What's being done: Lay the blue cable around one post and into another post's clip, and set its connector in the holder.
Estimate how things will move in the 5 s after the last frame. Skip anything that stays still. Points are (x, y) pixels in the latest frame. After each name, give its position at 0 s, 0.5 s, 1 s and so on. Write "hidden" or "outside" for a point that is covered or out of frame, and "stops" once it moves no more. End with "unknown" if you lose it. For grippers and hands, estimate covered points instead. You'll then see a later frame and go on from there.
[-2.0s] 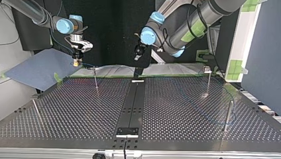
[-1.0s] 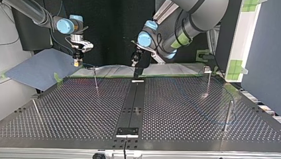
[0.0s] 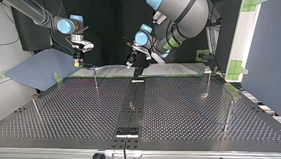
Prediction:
robot's left gripper: (128, 66) (125, 68) (126, 65) (127, 64) (126, 69) (127, 70) (126, 70) (125, 69) (125, 69) (123, 68) (115, 65)
robot's right gripper: (79, 63) (79, 63) (79, 64) (79, 64) (79, 64) (79, 64) (79, 64) (78, 64) (79, 64) (76, 62) (72, 60)

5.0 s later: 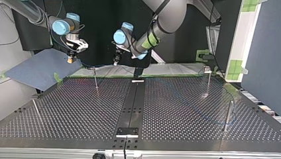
blue cable with connector: (175, 87) (173, 87) (173, 87) (167, 87) (168, 87) (170, 87) (174, 87) (178, 87) (177, 87) (174, 87) (173, 87)
robot's left gripper: (115, 65) (112, 63) (112, 63) (108, 63) (107, 65) (107, 65) (108, 62) (115, 67) (116, 64) (109, 58) (107, 61)
robot's right gripper: (72, 60) (75, 59) (73, 61) (70, 63) (68, 66) (66, 69) (66, 68) (70, 66) stops

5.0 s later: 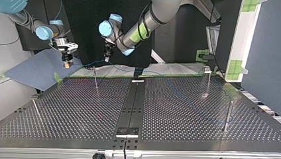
blue cable with connector: (173, 87) (172, 86) (171, 86) (170, 86) (169, 87) (169, 87) (169, 87) (167, 88) (165, 89) (163, 89) (162, 90)
robot's left gripper: (107, 61) (106, 60) (107, 61) (109, 65) (109, 66) (110, 69) (110, 71) (110, 73) (111, 73) (111, 75) (112, 77)
robot's right gripper: (69, 65) (62, 65) (62, 65) (61, 67) (60, 68) (62, 69) (61, 70) (60, 71) stops

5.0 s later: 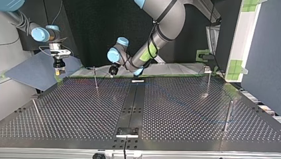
blue cable with connector: (162, 90) (163, 89) (163, 89) (164, 89) (168, 88) (169, 88) (169, 88) stops
robot's left gripper: (112, 77) (111, 78) (112, 77) (113, 78) (109, 72) (104, 60) (104, 62) (106, 64) (107, 64) (107, 63) (110, 61)
robot's right gripper: (60, 72) (57, 76) (57, 76) (59, 76) (62, 76) (63, 76) (65, 76) (66, 76) stops

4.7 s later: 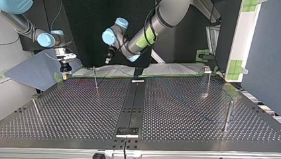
robot's left gripper: (108, 60) (111, 63) (115, 66) (118, 65) (124, 63) (130, 58) (134, 54) (139, 50) (145, 45) (152, 37) (160, 31)

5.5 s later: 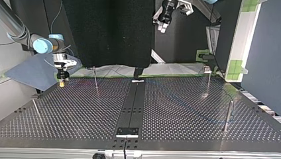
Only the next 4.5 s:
blue cable with connector: (164, 89) (162, 90) (159, 90) (152, 91) (150, 90) (148, 90) stops
robot's right gripper: (64, 83) (69, 84) (60, 81) (44, 83) (43, 81) (37, 85) (36, 85) (36, 88) (33, 89) (36, 91)

